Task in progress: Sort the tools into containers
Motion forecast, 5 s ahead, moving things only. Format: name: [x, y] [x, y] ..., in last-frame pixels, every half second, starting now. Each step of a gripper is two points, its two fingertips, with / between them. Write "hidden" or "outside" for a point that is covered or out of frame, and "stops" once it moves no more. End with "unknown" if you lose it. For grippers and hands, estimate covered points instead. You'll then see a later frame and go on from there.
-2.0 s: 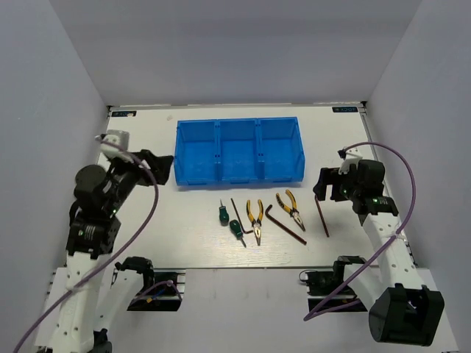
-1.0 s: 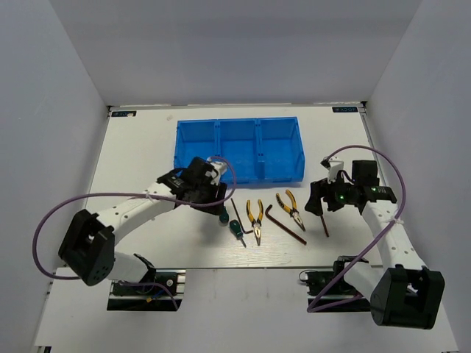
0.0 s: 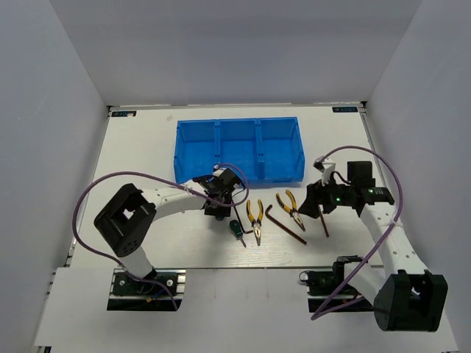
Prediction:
stubby green screwdriver: [220, 211] hidden [194, 149] [195, 149] [195, 149] [195, 149] [195, 149] hidden [202, 140] stops
stubby green screwdriver: [237, 232] [237, 232] [237, 232] [237, 232] [240, 230] [226, 217] [206, 170] [204, 151] [208, 158] stops
robot's left gripper: [216, 213]/[225, 214] [204, 157]/[213, 155] [188, 151]/[198, 150] [179, 133]/[196, 130] [162, 168]/[178, 165] [168, 191]/[180, 189] [177, 197]/[178, 197] [184, 204]/[193, 203] [202, 210]/[210, 210] [217, 210]/[230, 210] [223, 209]/[238, 208]
robot's right gripper: [299, 210]/[310, 202] [273, 225]/[280, 212] [237, 217]/[247, 203] [229, 231]/[238, 220] [233, 230]/[239, 223] [217, 216]/[222, 208] [187, 149]/[193, 141] [200, 149]/[206, 143] [217, 138]/[217, 138] [268, 201]/[273, 198] [261, 205]/[267, 202]

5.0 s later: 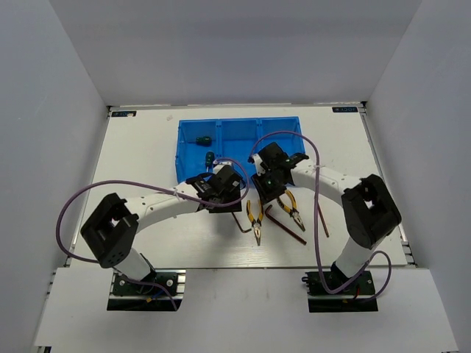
yellow-handled pliers: [255, 220] [255, 220] [258, 218] [242, 160] stops
yellow-handled pliers: [291, 209] [291, 209] [291, 209] [291, 209] [291, 209] [291, 209] [291, 209] [291, 210] [271, 182] [246, 150] [236, 152]
robot's left gripper: [223, 209]/[238, 208] [214, 211]/[229, 209] [216, 213]/[230, 211] [222, 217]/[234, 215] [227, 216]/[239, 215] [227, 219]/[239, 218] [229, 219]/[241, 218] [228, 220]/[240, 219] [228, 217]/[240, 216] stops
robot's right gripper: [262, 203]/[267, 200] [257, 209]/[263, 205] [255, 202]/[256, 201] [241, 138]/[242, 137] [245, 142]/[252, 137] [298, 206]/[302, 204] [293, 206]/[298, 203] [291, 200]/[291, 200] [272, 173]/[273, 172] [240, 135]/[241, 134] [242, 138]/[250, 135]

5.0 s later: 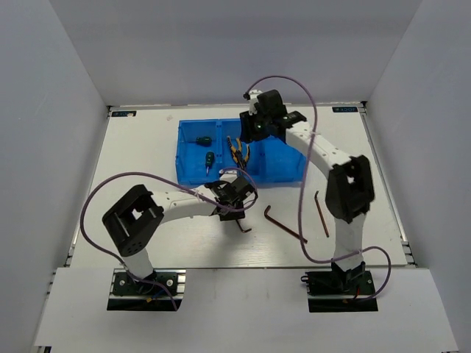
small hex key: [237, 217] [232, 220] [232, 220] [232, 220] [232, 220] [232, 220] [232, 220] [233, 219] [235, 218] [239, 218] [263, 195]
large hex key: [284, 225] [284, 225] [284, 225] [284, 225] [286, 223] [287, 195] [280, 158] [277, 151] [279, 156] stops
robot's left gripper: [231, 217]/[239, 216] [231, 217]/[237, 216] [231, 215]/[238, 214] [227, 222]/[235, 220] [222, 227]/[232, 224] [222, 229]/[232, 226] [227, 224]/[238, 221] [231, 222]/[237, 220] [233, 223]/[236, 222] [235, 223]/[235, 223] [258, 205]/[258, 205]
robot's right gripper: [242, 138]/[250, 135] [281, 177]/[289, 174] [285, 210]/[291, 207] [281, 230]/[286, 225] [278, 218]/[278, 218] [282, 201]/[282, 201] [282, 147]/[282, 147] [276, 143]/[289, 138] [295, 153]/[308, 153] [304, 164]/[322, 164] [325, 189]/[328, 189]

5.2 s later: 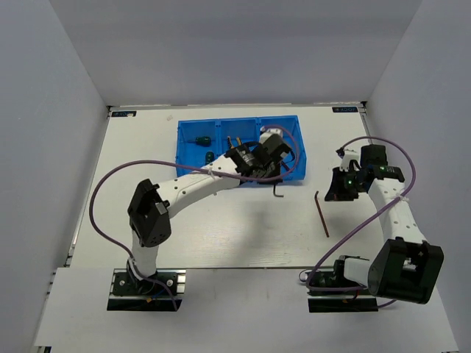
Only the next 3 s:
small hex key: [276, 181] [273, 149] [268, 156] [265, 158] stops
thin long hex key: [322, 214] [322, 214] [322, 214] [322, 213] [310, 189] [288, 161] [269, 152]
robot's left gripper: [274, 179]/[274, 179] [273, 149]/[273, 149] [272, 146]/[285, 146] [228, 155]/[246, 154] [191, 197]/[208, 193] [181, 215]/[203, 210] [180, 214]/[204, 209]
robot's right gripper: [326, 199]/[326, 199] [319, 222]/[329, 220] [318, 221]/[328, 218] [322, 215]/[323, 215] [311, 202]/[311, 202] [281, 145]/[282, 145] [277, 147]/[289, 143]

